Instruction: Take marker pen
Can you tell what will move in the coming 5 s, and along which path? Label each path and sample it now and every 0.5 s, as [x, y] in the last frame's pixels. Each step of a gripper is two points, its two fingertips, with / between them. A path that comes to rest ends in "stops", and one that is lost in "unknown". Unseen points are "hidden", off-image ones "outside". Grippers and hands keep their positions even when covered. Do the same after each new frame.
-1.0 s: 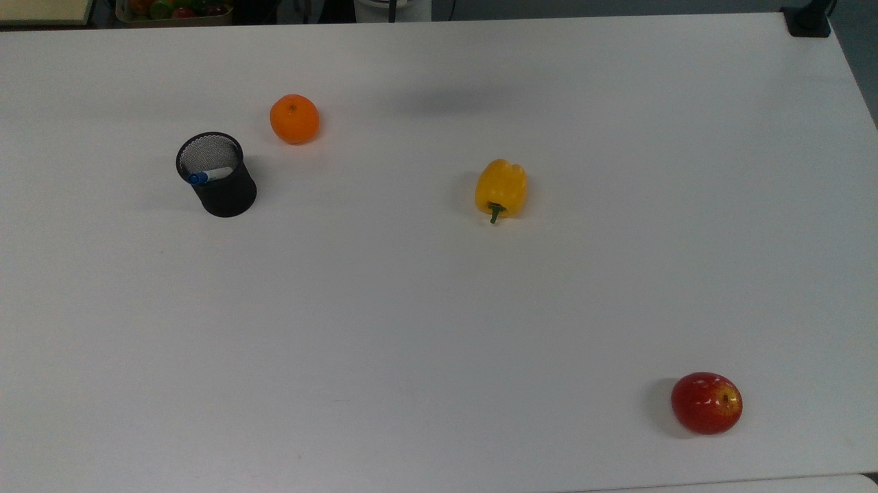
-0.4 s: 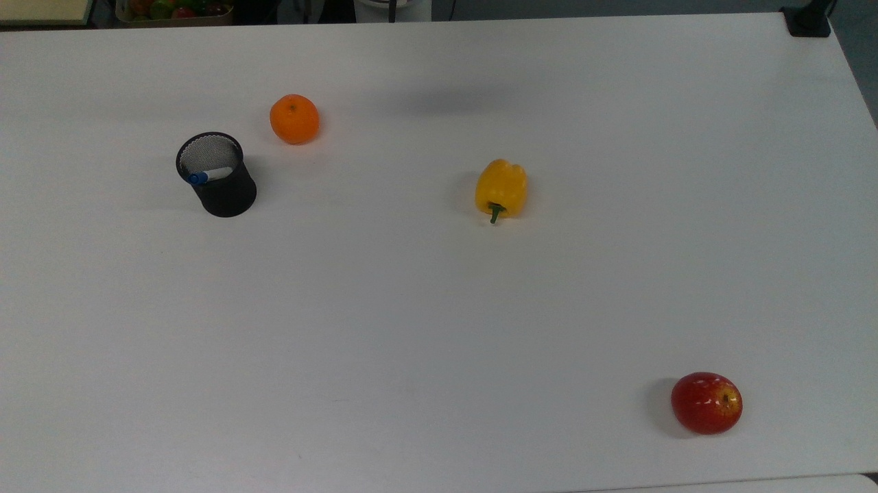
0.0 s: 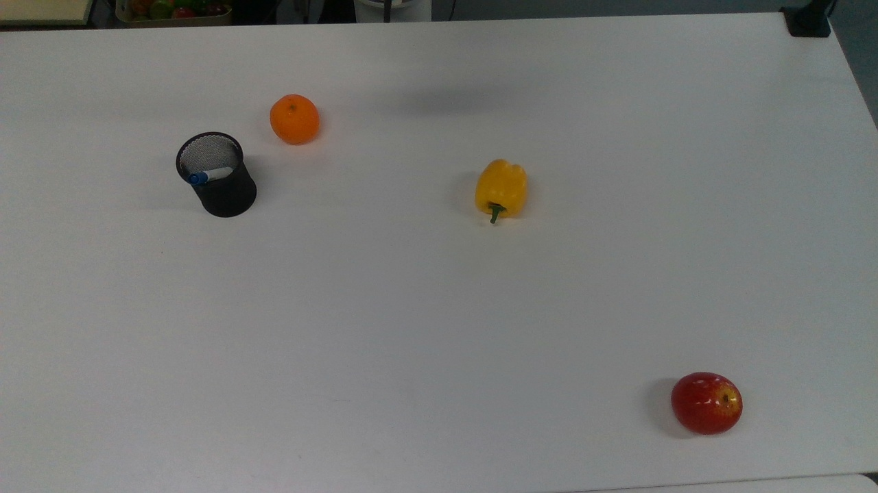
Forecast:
white marker with blue cap: [211, 175] [211, 175] [211, 175] [211, 175] [211, 175] [208, 176] [207, 175] [174, 148] [232, 136] [328, 132] [395, 141]
gripper: [306, 10]/[381, 16] [225, 15]/[300, 19] [178, 78]/[250, 83] [160, 142]/[228, 149] [175, 177]/[220, 182] [193, 182]/[206, 184] [192, 182]/[205, 183] [155, 147]/[170, 149] [177, 130]/[193, 132] [321, 130]/[335, 131] [399, 136]/[413, 136]

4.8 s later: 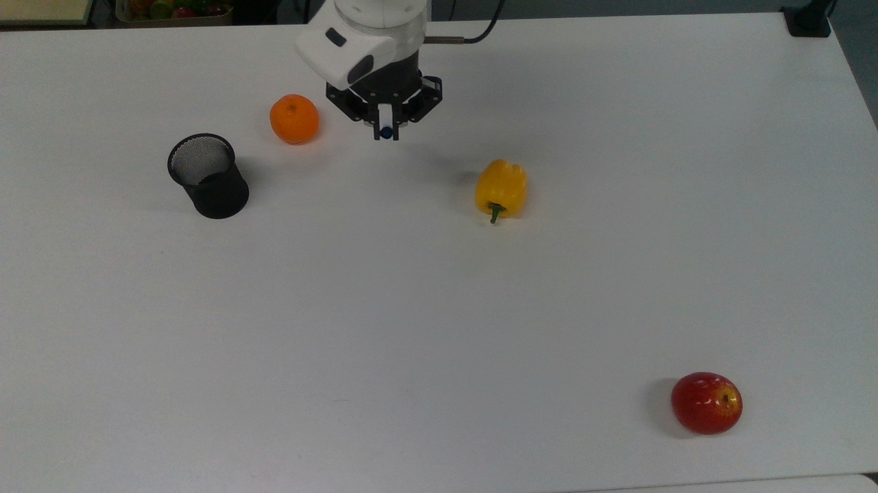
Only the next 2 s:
white marker with blue cap: [388, 133] [404, 152] [413, 171] [418, 183] [423, 188]
gripper: [378, 133]/[392, 133] [404, 150]/[417, 150] [408, 169]/[420, 168] [392, 168]/[435, 167] [363, 147]/[432, 147]

